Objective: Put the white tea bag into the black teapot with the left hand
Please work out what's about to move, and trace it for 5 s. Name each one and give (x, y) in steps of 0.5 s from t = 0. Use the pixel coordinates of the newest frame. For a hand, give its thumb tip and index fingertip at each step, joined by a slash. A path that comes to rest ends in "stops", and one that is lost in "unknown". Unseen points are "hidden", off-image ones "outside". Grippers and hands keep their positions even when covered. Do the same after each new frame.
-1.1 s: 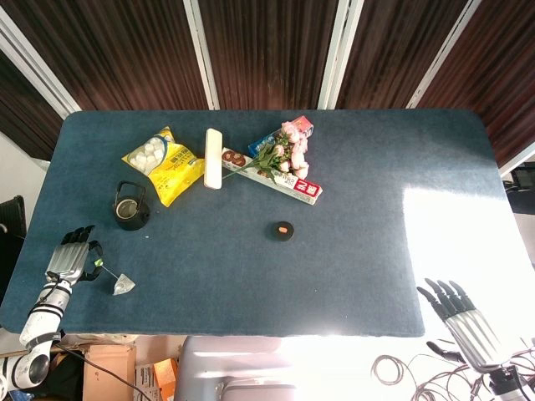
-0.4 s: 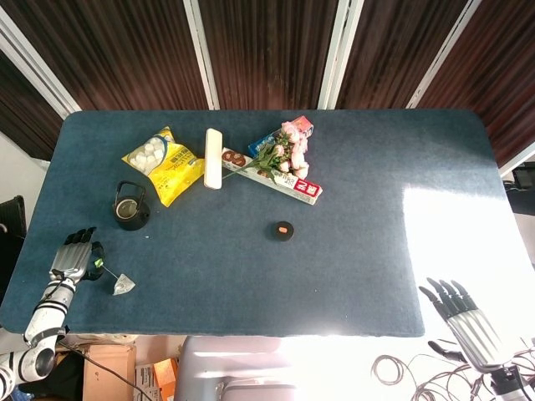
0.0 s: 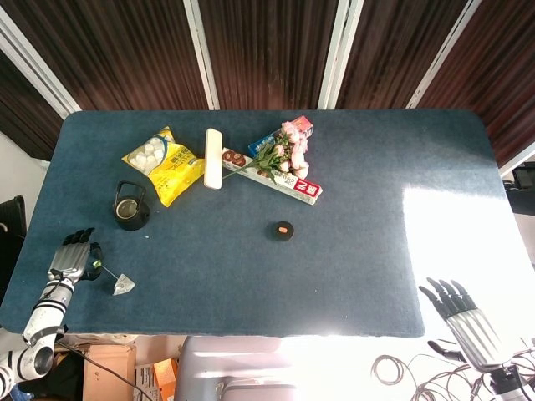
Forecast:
white tea bag: (123, 285) (123, 285) (123, 285) (123, 285) (123, 285) (123, 284) (129, 254) (131, 219) (125, 202) (118, 213) (124, 207)
left robot hand: (99, 266)/(99, 261) (98, 266)/(99, 261) (99, 265)/(99, 261) (99, 263)/(100, 260) (100, 256)/(102, 254) (104, 245)/(105, 244) (103, 225)/(104, 223) (100, 202)/(101, 199) (97, 182)/(98, 180) (92, 183)/(94, 180) (96, 190)/(98, 188)
right robot hand: (428, 342)/(419, 287) (428, 342)/(419, 287) (428, 342)/(419, 287) (428, 342)/(419, 287) (428, 342)/(419, 287) (428, 342)/(420, 287) (430, 342)/(422, 287) (434, 340)/(428, 284) (439, 337)/(435, 280) (441, 336)/(438, 279) (442, 335)/(440, 278)

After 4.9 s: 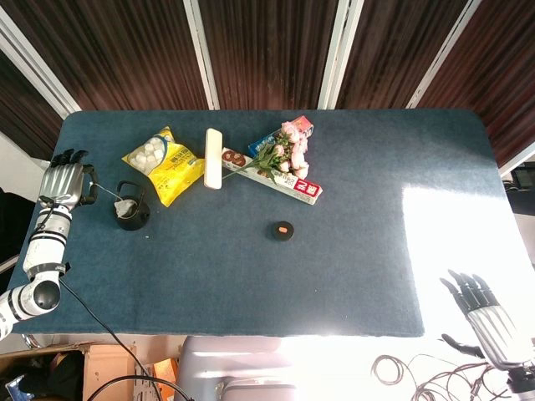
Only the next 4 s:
left robot hand: (94, 185)/(95, 183) (107, 210)/(109, 206) (115, 240)/(115, 206) (115, 240)/(120, 201) (113, 231)/(116, 209) (115, 232)/(120, 210) (117, 233)/(122, 211) (116, 229)/(121, 206) (110, 231)/(112, 198)

